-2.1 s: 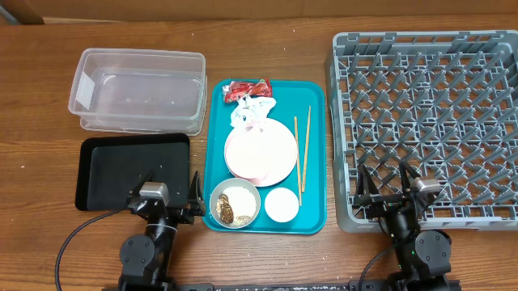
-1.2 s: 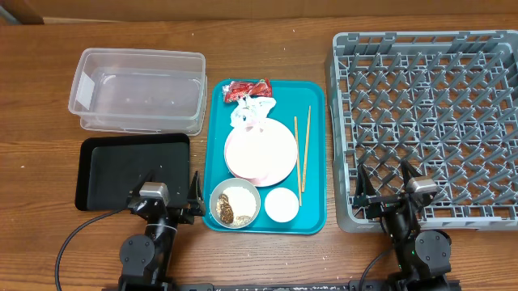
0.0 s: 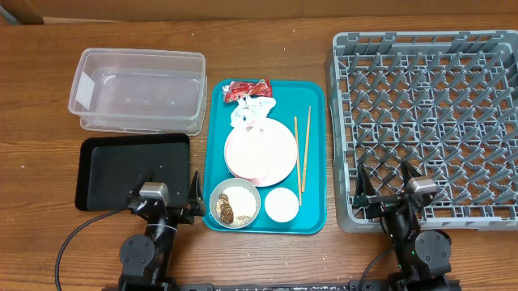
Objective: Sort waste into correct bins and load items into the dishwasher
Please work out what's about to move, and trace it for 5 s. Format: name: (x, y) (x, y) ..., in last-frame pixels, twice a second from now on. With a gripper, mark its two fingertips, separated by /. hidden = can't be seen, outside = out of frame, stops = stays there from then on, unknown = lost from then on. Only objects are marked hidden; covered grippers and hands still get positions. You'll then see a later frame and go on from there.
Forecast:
pink bowl: (250, 154) (250, 154) (250, 154) (250, 154) (250, 154) (250, 154) (250, 154) (252, 149) (253, 144) stops
robot's left gripper: (155, 170)/(197, 173) (155, 170)/(197, 173) (183, 167)/(219, 182) (179, 169)/(219, 186) (199, 157)/(234, 163) (192, 201)/(227, 200) (208, 194)/(219, 193) (211, 198)/(217, 197) (210, 193)/(216, 193) (226, 161)/(239, 163) (256, 172)/(271, 174)
robot's right gripper: (361, 167)/(402, 161) (361, 167)/(402, 161) (343, 177)/(376, 164) (356, 172)/(395, 168) (338, 141)/(376, 142) (334, 145)/(372, 146) stops

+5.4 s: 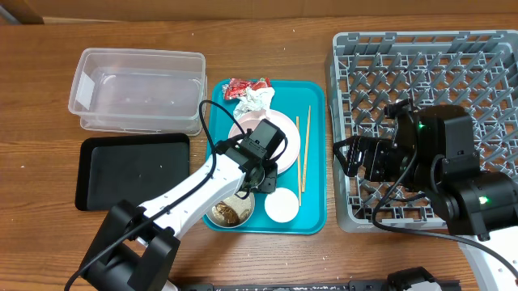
grey bowl: (230, 204) (228, 205) (227, 202) (218, 191) (196, 175) (169, 161) (159, 155) (159, 153) (167, 157) (184, 164) (201, 179)
brown food piece: (226, 213) (225, 215) (222, 212) (211, 201) (189, 187) (167, 176) (154, 180) (151, 184) (151, 184) hidden hidden
white rice: (232, 206) (231, 207) (229, 205) (220, 195) (198, 180) (172, 170) (167, 176) (166, 178) (161, 174) (155, 170) (155, 170)
robot's left gripper: (253, 182)/(268, 183) (244, 180)/(260, 181) (244, 192)/(254, 191) (248, 194)/(249, 194) (231, 173)/(231, 173) (177, 154)/(177, 154) (159, 151)/(159, 151) (157, 152)/(157, 152) (160, 155)/(160, 155) (210, 175)/(210, 175) (221, 180)/(221, 180)

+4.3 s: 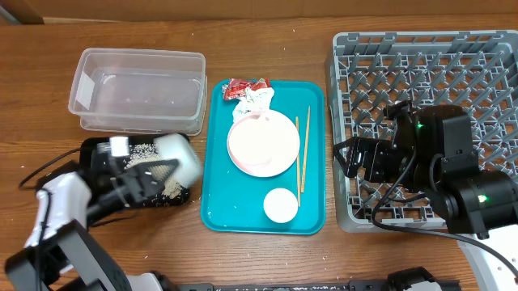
grey bowl: (178, 159) (195, 174) (214, 189) (229, 193) stops
crumpled white napkin: (253, 103) (253, 103) (253, 103) (253, 103) (253, 103) (253, 103) (257, 102) (213, 106) (173, 100) (171, 97) (170, 95)
robot's left gripper: (179, 161)/(179, 161) (226, 180)/(226, 180) (232, 197)/(232, 197) (235, 194)/(252, 199) (231, 116)/(274, 124) (244, 96)/(275, 102) (261, 106)/(261, 106) (218, 78)/(218, 78) (155, 73)/(186, 66) (232, 75)/(265, 88) (231, 94)/(245, 100)

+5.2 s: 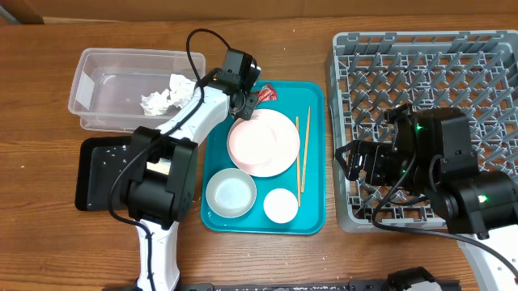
red wrapper: (253, 96) (227, 56) (164, 85) hidden hidden hidden (154, 94) stops
robot's left gripper: (241, 103)/(241, 103) (198, 71)/(198, 71) (149, 90)/(175, 88) (167, 111)/(218, 119) (163, 98)/(216, 106) (141, 120)/(191, 123) (129, 161)/(176, 159) (137, 172)/(181, 169) stops
robot's right gripper: (337, 154)/(376, 158) (337, 156)/(376, 160) (337, 156)/(376, 160) (337, 156)/(376, 160) (337, 156)/(376, 160) (337, 156)/(376, 160) (337, 156)/(376, 160) (337, 156)/(376, 160) (337, 156)/(376, 160) (337, 154)/(376, 158) (295, 197)/(326, 188)

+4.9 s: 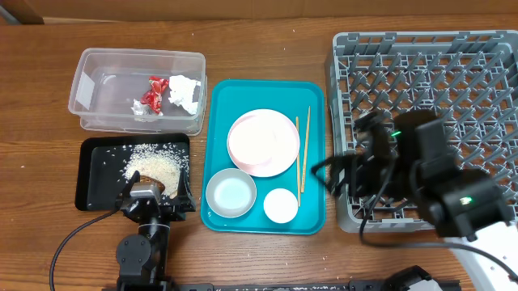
pink bowl: (253, 142) (253, 142) (253, 142) (253, 142) (253, 142) (253, 142) (253, 142) (280, 120) (401, 76) (442, 74) (441, 88)
robot's right gripper: (311, 174)/(341, 169) (282, 199)/(309, 193) (259, 172)/(285, 168) (267, 143)/(286, 145) (275, 145)/(284, 146) (275, 143)/(281, 144) (277, 142)/(278, 143) (304, 137)/(304, 137) (442, 93)/(443, 93) (466, 89)/(466, 89) (456, 100)/(456, 100)

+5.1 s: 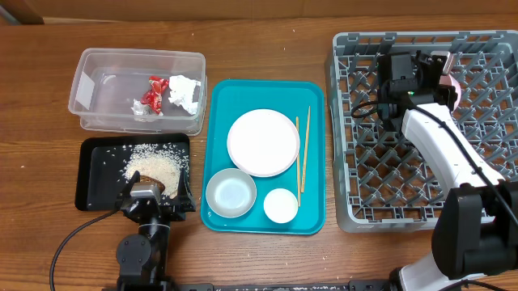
pink bowl: (440, 92) (433, 88) (425, 85) (412, 87) (396, 93) (375, 103) stops
white plate: (264, 143) (264, 143) (264, 143) (264, 143) (264, 143) (264, 143) (264, 143) (264, 143) (264, 143) (274, 129) (284, 115)
wooden chopstick: (298, 161) (298, 161) (298, 161) (298, 161) (298, 161) (298, 161) (298, 161) (298, 161) (298, 161) (305, 162) (313, 163)
wooden chopstick: (306, 149) (306, 149) (306, 149) (306, 149) (306, 149) (306, 149) (306, 149) (306, 149) (306, 149) (311, 150) (316, 151)
robot's right gripper: (457, 99)/(457, 99) (430, 94)/(430, 94) (434, 92)/(434, 92) (429, 92)/(429, 92) (395, 98)/(408, 96) (347, 104)/(370, 98) (281, 144)/(310, 137) (297, 129)/(317, 130) (294, 140)/(305, 140) (304, 140)/(304, 140) (326, 112)/(326, 112)

